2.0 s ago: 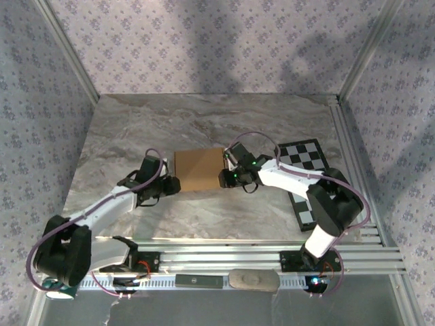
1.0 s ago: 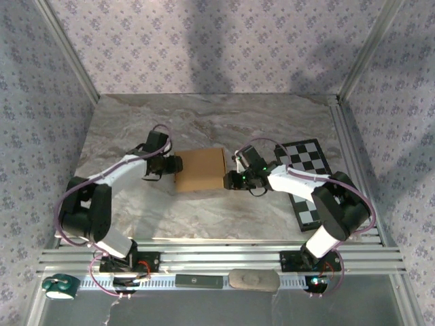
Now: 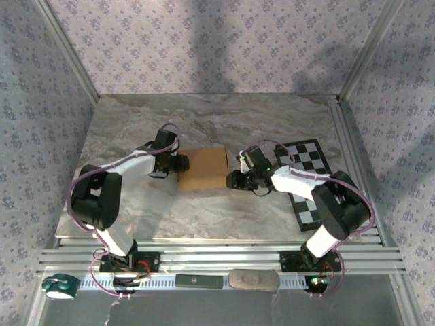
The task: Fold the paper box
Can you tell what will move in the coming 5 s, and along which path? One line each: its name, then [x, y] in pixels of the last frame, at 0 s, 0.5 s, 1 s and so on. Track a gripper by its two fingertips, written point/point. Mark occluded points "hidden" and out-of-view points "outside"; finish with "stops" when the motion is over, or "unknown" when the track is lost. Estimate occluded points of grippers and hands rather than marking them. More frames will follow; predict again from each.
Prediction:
robot's right gripper: [228, 184]/[234, 184] [229, 184]/[234, 184] [227, 181]/[234, 182] [226, 180]/[232, 180] [227, 180]/[231, 181] [227, 181]/[230, 180] [228, 180]/[230, 180] [228, 181]/[229, 180] [228, 181]/[230, 179] [228, 178]/[229, 177] [228, 174]/[229, 174]

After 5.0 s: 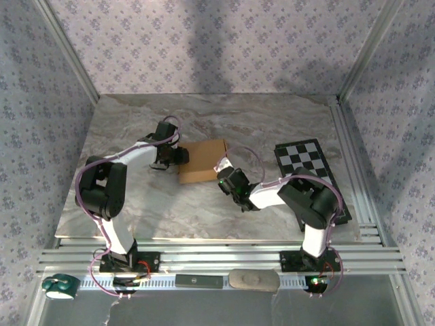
brown cardboard box: [203, 161] [203, 160] [205, 163] [207, 166] [206, 166] [207, 165] stops
robot's left gripper: [178, 161]/[186, 160] [179, 161]/[186, 159] [182, 162]/[187, 160] [176, 169]/[186, 166] [176, 182]/[188, 180] [175, 169]/[186, 166] [180, 169]/[189, 166] [185, 178]/[196, 176] [189, 190]/[199, 187] [191, 188]/[200, 186] [193, 188]/[199, 187]
robot's right gripper: [228, 174]/[229, 174] [228, 176]/[232, 174] [231, 178]/[238, 175] [237, 168]/[244, 167] [237, 167]/[244, 166] [208, 181]/[214, 183] [214, 182]/[223, 179] [241, 151]/[251, 151] [233, 161]/[243, 161] [232, 164]/[241, 165] [232, 164]/[240, 165]

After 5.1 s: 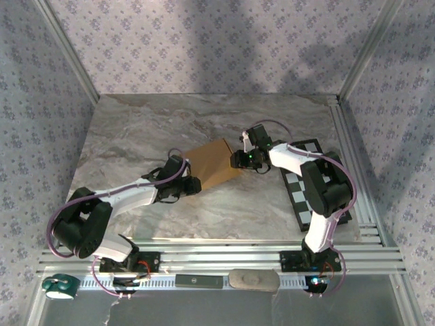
robot's left gripper: [193, 188]/[199, 187] [191, 189]/[197, 188] [192, 186]/[198, 185] [191, 181]/[197, 179] [188, 184]/[196, 182] [192, 183]/[199, 181] [194, 184]/[199, 182] [194, 183]/[199, 182] [195, 182]/[198, 181] [190, 181]/[197, 179] [187, 178]/[195, 176]

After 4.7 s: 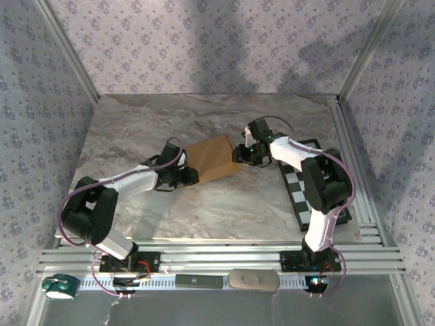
robot's left gripper: [190, 181]/[197, 180] [180, 168]/[191, 165] [176, 164]/[187, 161] [181, 162]/[189, 159] [184, 166]/[195, 163] [180, 172]/[190, 166] [188, 170]/[196, 165] stops
robot's right gripper: [233, 160]/[240, 162] [237, 161]/[245, 162] [236, 160]/[244, 161] [234, 173]/[245, 175] [230, 166]/[242, 169] [218, 179]/[228, 186] [207, 174]/[213, 184] [200, 172]/[204, 183] [197, 172]/[200, 183] stops

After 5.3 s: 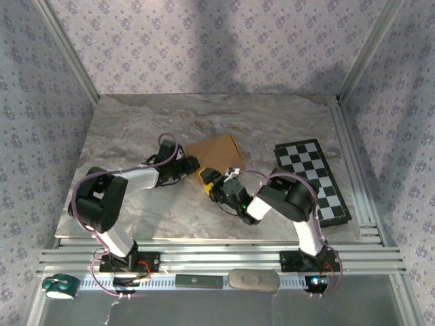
robot's left gripper: [192, 170]/[198, 166] [195, 171]/[201, 167] [195, 171]/[201, 167] [194, 171]/[200, 167] [193, 173]/[200, 168] [198, 175]/[206, 172] [199, 185]/[207, 183] [197, 189]/[205, 188] [198, 187]/[205, 187] [198, 185]/[205, 185] [197, 182]/[204, 181]
robot's right gripper: [200, 172]/[204, 183] [201, 172]/[205, 183] [199, 173]/[203, 184] [205, 179]/[209, 187] [215, 187]/[221, 187] [255, 143]/[264, 145] [244, 155]/[252, 156] [241, 161]/[249, 161] [238, 153]/[248, 152] stops

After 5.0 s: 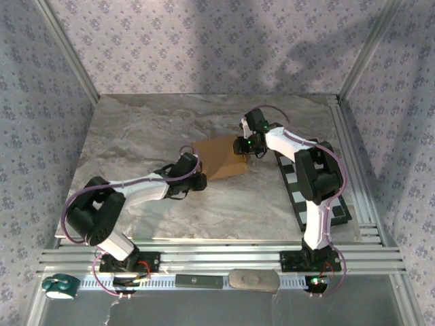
robot's left gripper: [197, 182]/[204, 181] [192, 178]/[200, 177] [198, 179]/[203, 178] [198, 177]/[203, 177] [198, 177]/[202, 176] [197, 176]/[201, 176] [196, 175]/[201, 175] [195, 173]/[200, 174] [192, 177]/[197, 178] [194, 174]/[196, 175] [193, 173]/[202, 173]

